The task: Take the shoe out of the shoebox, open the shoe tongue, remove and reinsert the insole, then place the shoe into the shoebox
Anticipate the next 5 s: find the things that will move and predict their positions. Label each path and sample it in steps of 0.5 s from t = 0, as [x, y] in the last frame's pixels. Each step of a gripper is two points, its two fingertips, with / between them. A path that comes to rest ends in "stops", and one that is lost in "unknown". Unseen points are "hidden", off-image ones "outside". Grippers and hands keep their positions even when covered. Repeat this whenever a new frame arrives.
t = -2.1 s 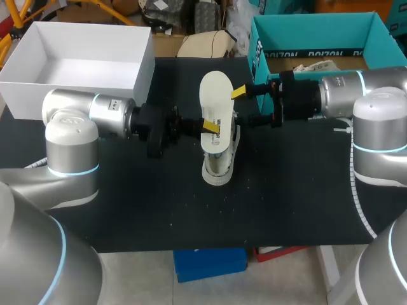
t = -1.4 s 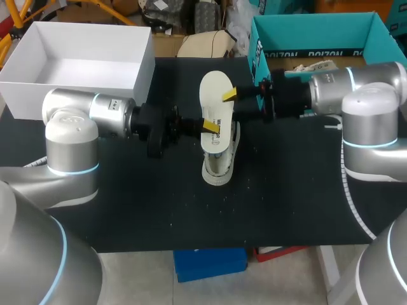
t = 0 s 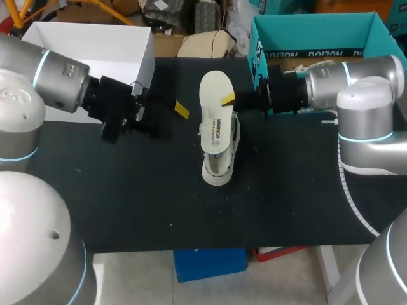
robot's left gripper: [187, 116]/[174, 134] [219, 104]/[191, 115] [231, 114]/[195, 117] [232, 113]/[192, 116] [235, 110]/[196, 115] [234, 109]/[195, 114] [232, 93]/[195, 99] [226, 75]/[190, 79] [225, 59]/[191, 63] [231, 56]/[198, 59] [234, 77]/[198, 80]

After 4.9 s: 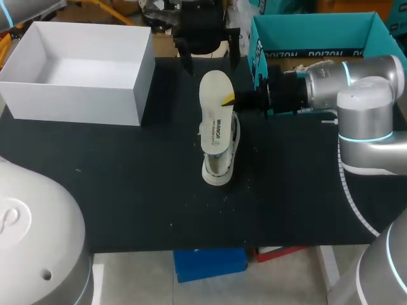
robot's left gripper: [233, 70]/[198, 74] [235, 104]/[197, 108] [232, 114]/[194, 122] [208, 112]/[178, 129] [197, 107]/[180, 133] [179, 116]/[174, 142] [163, 124]/[171, 149] [176, 120]/[181, 144] [197, 113]/[200, 134] [215, 113]/[216, 122] [221, 111]/[221, 116]

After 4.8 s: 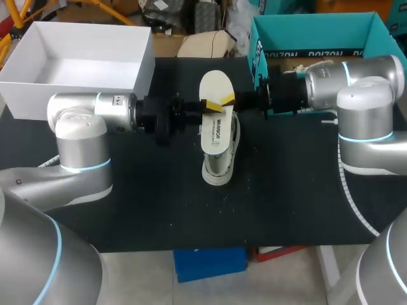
white insole: [216, 112] [216, 112] [204, 128] [180, 157] [170, 184] [170, 189] [180, 185] [192, 180] [202, 179] [202, 174] [206, 168]
robot's left gripper: [221, 110]/[221, 117] [222, 114]/[222, 115] [209, 129]/[209, 131] [186, 159]/[185, 161] [176, 185]/[175, 186] [175, 192]/[174, 193] [180, 192]/[179, 194] [196, 183]/[195, 185] [208, 182]/[206, 183] [207, 177]/[206, 179] [208, 172]/[206, 174]
robot's right gripper: [220, 104]/[221, 105] [221, 104]/[221, 105] [228, 94]/[235, 109] [244, 95]/[261, 113] [254, 104]/[277, 119] [264, 113]/[288, 128] [267, 115]/[292, 130] stops

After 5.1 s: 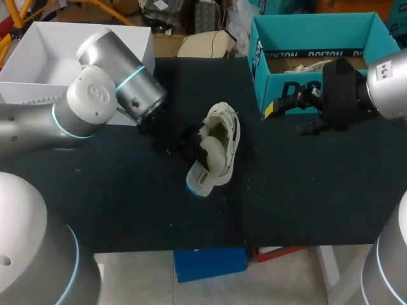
white insole: [207, 166] [213, 158] [215, 153] [215, 153] [216, 152] [217, 148] [220, 142] stops
robot's left gripper: [210, 171]/[209, 172] [217, 161]/[216, 162] [225, 150]/[217, 157] [217, 156]/[207, 163] [204, 175]/[202, 177] [208, 167]/[207, 168] [216, 156]/[214, 157] [222, 157]/[219, 159] [231, 163]/[218, 167] [223, 150]/[210, 152] [214, 156]/[214, 156]

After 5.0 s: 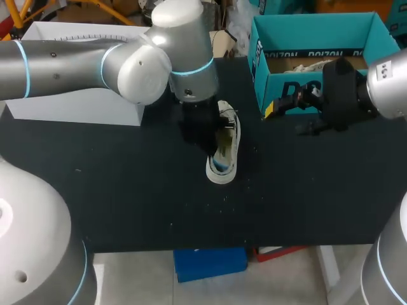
robot's left gripper: [214, 156]/[214, 156] [217, 163]/[217, 163] [223, 162]/[223, 162] [214, 118]/[214, 118] [204, 112]/[204, 112] [215, 123]/[215, 123] [210, 122]/[210, 122] [215, 112]/[215, 112] [223, 133]/[223, 133] [217, 134]/[210, 137] [188, 128]/[160, 145]

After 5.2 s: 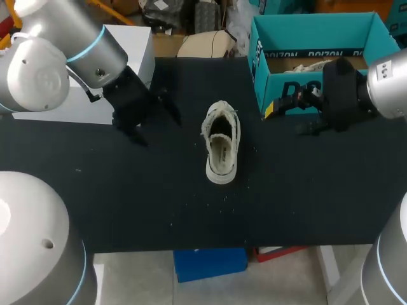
robot's left gripper: [181, 126]/[152, 144] [172, 118]/[147, 143] [139, 112]/[123, 142] [133, 106]/[129, 133] [131, 109]/[131, 135] stops
robot's right gripper: [267, 115]/[292, 130] [267, 115]/[292, 130] [267, 115]/[292, 130] [267, 115]/[292, 130] [267, 115]/[292, 130] [267, 115]/[292, 130] [263, 120]/[289, 132] [240, 119]/[273, 126] [222, 116]/[255, 117] [221, 125]/[246, 124] [228, 132]/[248, 130]

